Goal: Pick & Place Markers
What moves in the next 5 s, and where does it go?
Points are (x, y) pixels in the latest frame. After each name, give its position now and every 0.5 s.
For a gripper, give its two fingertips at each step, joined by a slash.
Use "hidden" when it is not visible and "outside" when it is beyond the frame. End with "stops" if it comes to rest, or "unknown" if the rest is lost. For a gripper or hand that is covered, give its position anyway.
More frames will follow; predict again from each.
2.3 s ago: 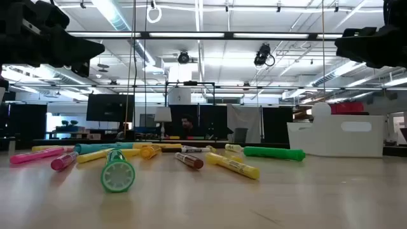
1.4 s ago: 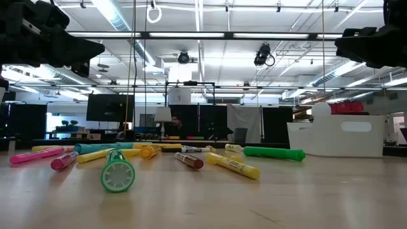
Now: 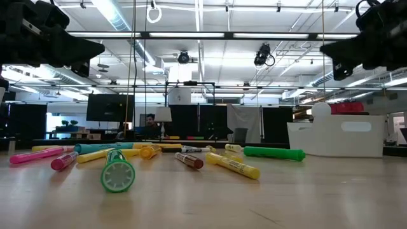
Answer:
thick green highlighter: (274, 153) (274, 153) (274, 153) (274, 153) (271, 148) (264, 135) (257, 123) hidden hidden hidden hidden
robot's right gripper: (322, 46)/(321, 47) outside (221, 3)/(221, 7) (235, 83)/(246, 93) (255, 142)/(265, 139) (265, 152)/(272, 151) (251, 138)/(254, 139) (304, 90)/(308, 90) (321, 138)/(325, 138) (318, 139)/(330, 138) (248, 75)/(255, 79)

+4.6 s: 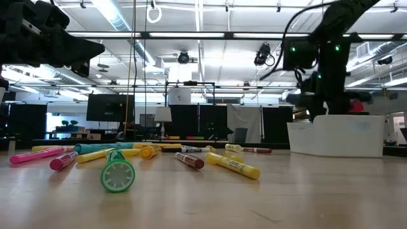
red marker: (254, 150) (254, 150) (254, 150) (254, 150) (254, 150) (260, 123) (278, 56) hidden hidden hidden hidden
thick yellow highlighter: (234, 148) (234, 148) (234, 148) (234, 148) (229, 148) (221, 148) stops
robot's right gripper: (316, 131)/(328, 130) (230, 60)/(236, 65) (206, 85)/(212, 89) (241, 136)/(253, 137) (250, 153)/(257, 152) (266, 142)/(267, 142) (251, 58)/(252, 59) outside outside outside outside

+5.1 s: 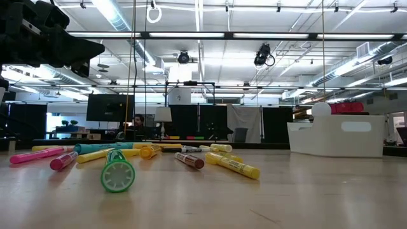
yellow marker: (128, 153) (128, 153) (128, 153) (128, 153) (128, 153) (128, 153) (128, 153) (128, 152) (128, 152) (115, 140) (55, 82)
orange highlighter: (151, 151) (151, 151) (151, 151) (151, 151) (151, 151) (151, 151) (151, 151) (155, 152) (161, 152) (167, 152) (171, 152)
black and white marker: (186, 150) (186, 150) (186, 150) (186, 150) (186, 150) (186, 150) (186, 150) (189, 150) (193, 150) (197, 150) (201, 151)
robot's left gripper: (104, 50)/(103, 49) (104, 50)/(103, 49) (104, 49)/(103, 49) (104, 46)/(103, 45) (108, 34)/(107, 33) (128, 24)/(128, 22) (139, 90)/(143, 86) (129, 144)/(139, 142) (134, 154)/(141, 154) (139, 153)/(142, 153) (132, 90)/(133, 88)
robot's right gripper: outside outside (234, 33)/(242, 44) (225, 66)/(231, 71) (217, 59)/(221, 65) (218, 49)/(222, 57) (221, 44)/(224, 53) stops

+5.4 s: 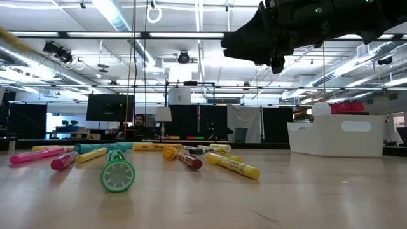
white plastic basket: (1, 95) (1, 95) (1, 99) (2, 107) (3, 115) (4, 118) stops
robot's left gripper: outside outside outside outside outside (92, 42)/(95, 34) (148, 74)/(150, 67) outside outside (94, 4)/(93, 3) (95, 6)/(94, 4)
robot's right gripper: (221, 45)/(224, 53) (221, 45)/(224, 53) (221, 45)/(224, 53) (221, 45)/(224, 53) (221, 45)/(224, 53) (221, 45)/(224, 55) (228, 66)/(233, 82) (229, 62)/(233, 80) (231, 82)/(238, 98) (215, 159)/(230, 159) (230, 160)/(232, 160)

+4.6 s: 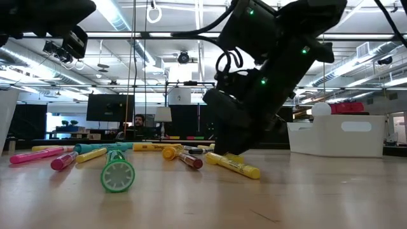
robot's left gripper: (95, 5)/(94, 4) (95, 5)/(94, 4) outside outside outside outside outside outside outside outside outside
robot's right gripper: (217, 162)/(231, 161) (231, 155)/(232, 154) (170, 5)/(170, 6) outside outside outside outside outside outside outside outside

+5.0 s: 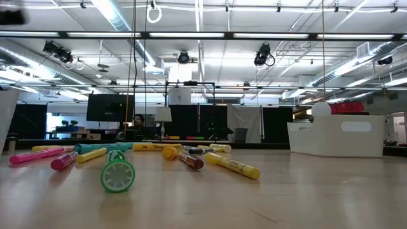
thick yellow highlighter: (220, 148) (220, 148) (220, 148) (222, 148) (223, 148) (203, 152) (216, 147) (250, 124) (284, 100) (332, 86) (343, 126)
orange highlighter: (174, 153) (174, 153) (174, 153) (174, 153) (173, 153) (163, 152) (139, 151) (132, 151) (126, 150) (120, 150) (120, 150)
black and white marker: (205, 151) (205, 151) (205, 151) (205, 151) (205, 151) hidden hidden hidden hidden (235, 153) (235, 153)
brown marker: (189, 160) (189, 160) (189, 160) (189, 160) (190, 161) (193, 162) (196, 162) (199, 162) (202, 162) stops
robot's right gripper: outside (216, 30)/(221, 38) (217, 121)/(227, 123) (214, 150)/(222, 150) (223, 133)/(224, 133) (252, 79)/(253, 79) (221, 133)/(216, 130) (216, 163)/(214, 159) (222, 118)/(222, 118) (334, 88)/(337, 88) (333, 132)/(337, 132)

